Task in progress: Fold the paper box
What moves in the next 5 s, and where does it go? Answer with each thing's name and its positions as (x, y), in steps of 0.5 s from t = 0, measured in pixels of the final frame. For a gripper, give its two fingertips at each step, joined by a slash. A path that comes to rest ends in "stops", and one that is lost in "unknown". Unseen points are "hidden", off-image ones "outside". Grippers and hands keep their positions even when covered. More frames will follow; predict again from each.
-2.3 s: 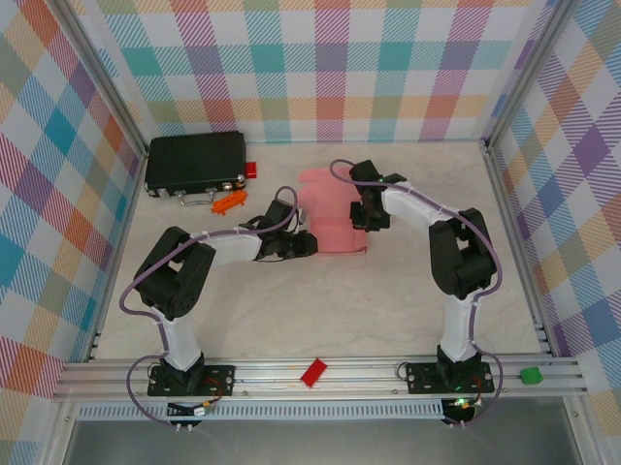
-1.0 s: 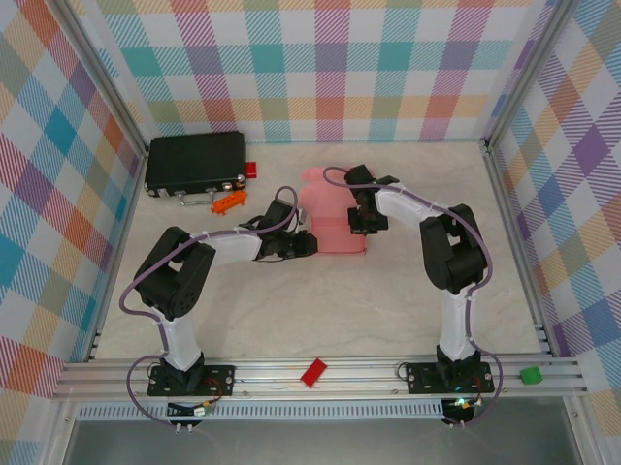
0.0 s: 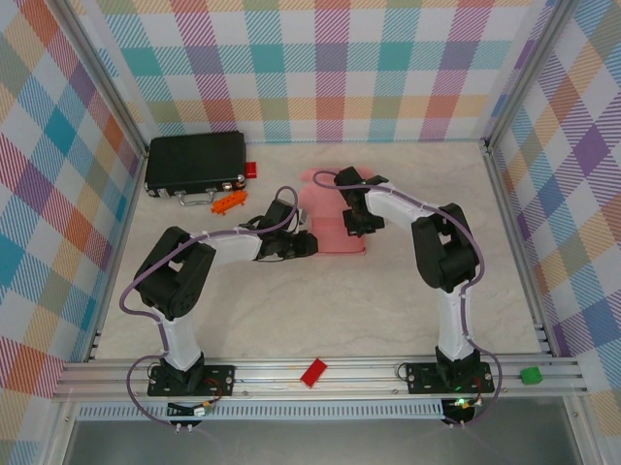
robot's left gripper: (310, 249)/(316, 248) (311, 250)/(317, 249) (311, 250)/(317, 249) (311, 250)/(317, 249) (311, 250)/(316, 249) (311, 249)/(317, 249) (310, 250)/(317, 249) (303, 246)/(321, 244) (286, 210)/(306, 210) (279, 187)/(301, 189) (291, 187)/(308, 191)
robot's right gripper: (364, 231)/(367, 230) (364, 232)/(367, 232) (364, 234)/(368, 233) (363, 234)/(370, 233) (362, 235)/(369, 234) (360, 235)/(368, 234) (359, 234)/(372, 233) (362, 226)/(379, 226) (377, 207)/(394, 208) (381, 181)/(397, 180) (372, 188)/(385, 185)

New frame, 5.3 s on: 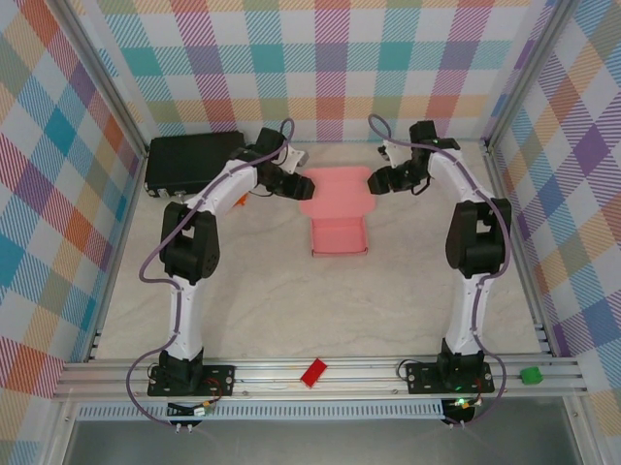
robot's right gripper: (370, 190)/(382, 188) (363, 193)/(372, 191) (364, 194)/(370, 192) (365, 194)/(369, 193) (362, 190)/(363, 190) (362, 194)/(364, 193) (360, 195)/(369, 191) (360, 194)/(365, 192) (360, 194)/(361, 194) (357, 197)/(358, 197) (356, 198)/(357, 198)

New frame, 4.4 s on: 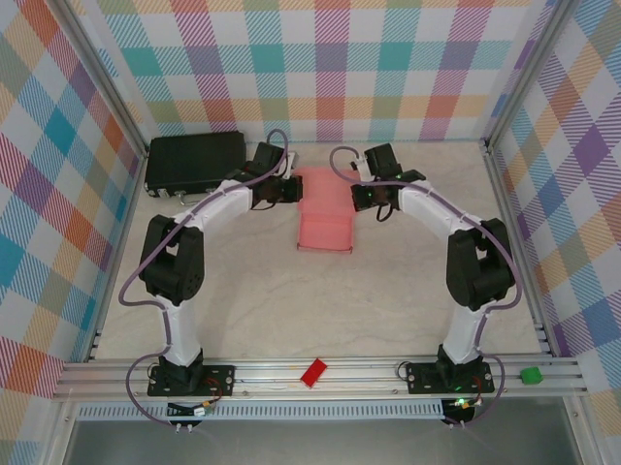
pink paper box: (327, 208) (327, 208) (327, 210) (328, 215) (329, 220) (331, 226) (332, 232) (332, 235) (333, 237) stops
robot's left gripper: (300, 192)/(300, 192) (301, 192)/(301, 192) (302, 196)/(303, 196) (303, 202)/(304, 202) (304, 208)/(307, 208) (304, 216)/(308, 216) (306, 224)/(309, 224) (306, 231)/(309, 231) (302, 241)/(306, 242) stops
robot's right gripper: (358, 197)/(358, 197) (357, 197)/(358, 197) (357, 200)/(358, 200) (358, 206)/(359, 206) (358, 210)/(359, 210) (358, 214)/(358, 214) (359, 221)/(360, 221) (360, 230)/(361, 230) (360, 237)/(361, 237) (361, 240)/(362, 240) (363, 244)/(363, 244)

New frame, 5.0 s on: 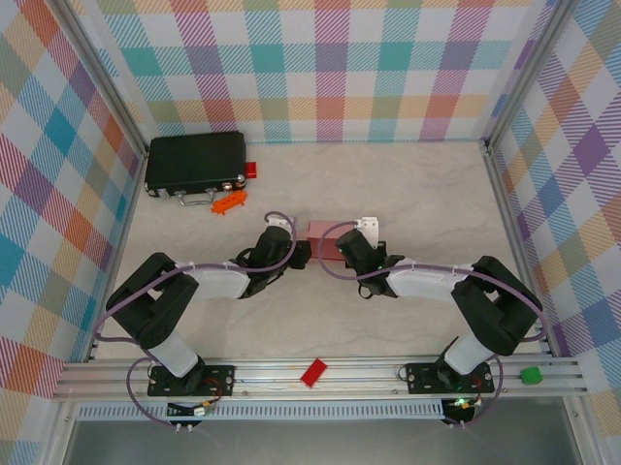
pink paper box: (336, 240) (336, 242) (336, 243) (337, 244) (337, 244) (337, 244) (337, 244) (337, 244) (337, 246) (336, 249) (326, 249)
robot's left gripper: (300, 245)/(308, 245) (295, 254)/(308, 255) (289, 256)/(303, 258) (280, 260)/(295, 262) (267, 257)/(284, 258) (247, 242)/(270, 239) (269, 211)/(293, 209) (292, 220)/(313, 220) (297, 241)/(312, 241) (296, 253)/(310, 252) (297, 264)/(308, 262)
robot's right gripper: (362, 244)/(363, 244) (363, 247)/(364, 247) (362, 253)/(366, 252) (359, 257)/(370, 256) (366, 263)/(386, 262) (390, 274)/(414, 276) (410, 249)/(433, 253) (367, 222)/(388, 221) (360, 237)/(378, 236) (360, 252)/(373, 251) (347, 244)/(358, 242)

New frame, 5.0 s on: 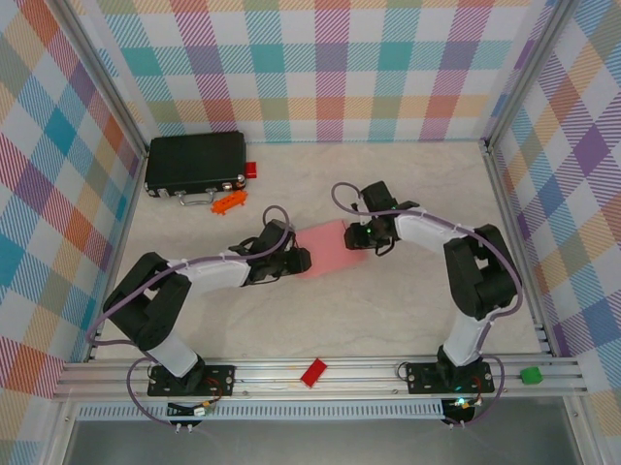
pink paper box: (326, 249) (320, 251) (317, 251) (316, 251) (315, 253) (316, 256) (316, 256) (313, 255) (312, 254) (313, 253) (314, 249)
robot's left gripper: (297, 263)/(308, 261) (295, 272)/(310, 269) (273, 257)/(296, 254) (273, 228)/(293, 227) (282, 245)/(296, 243) (276, 261)/(290, 257) (280, 258)/(294, 254) (284, 259)/(295, 256) (286, 258)/(294, 256) (288, 256)/(295, 254) (289, 253)/(297, 251)
robot's right gripper: (348, 244)/(359, 243) (335, 234)/(349, 231) (345, 227)/(362, 225) (341, 243)/(355, 244) (333, 243)/(346, 244) (332, 235)/(347, 236) (334, 254)/(350, 258) (325, 251)/(339, 256) (323, 252)/(333, 257) (319, 252)/(328, 256) (317, 249)/(325, 254)

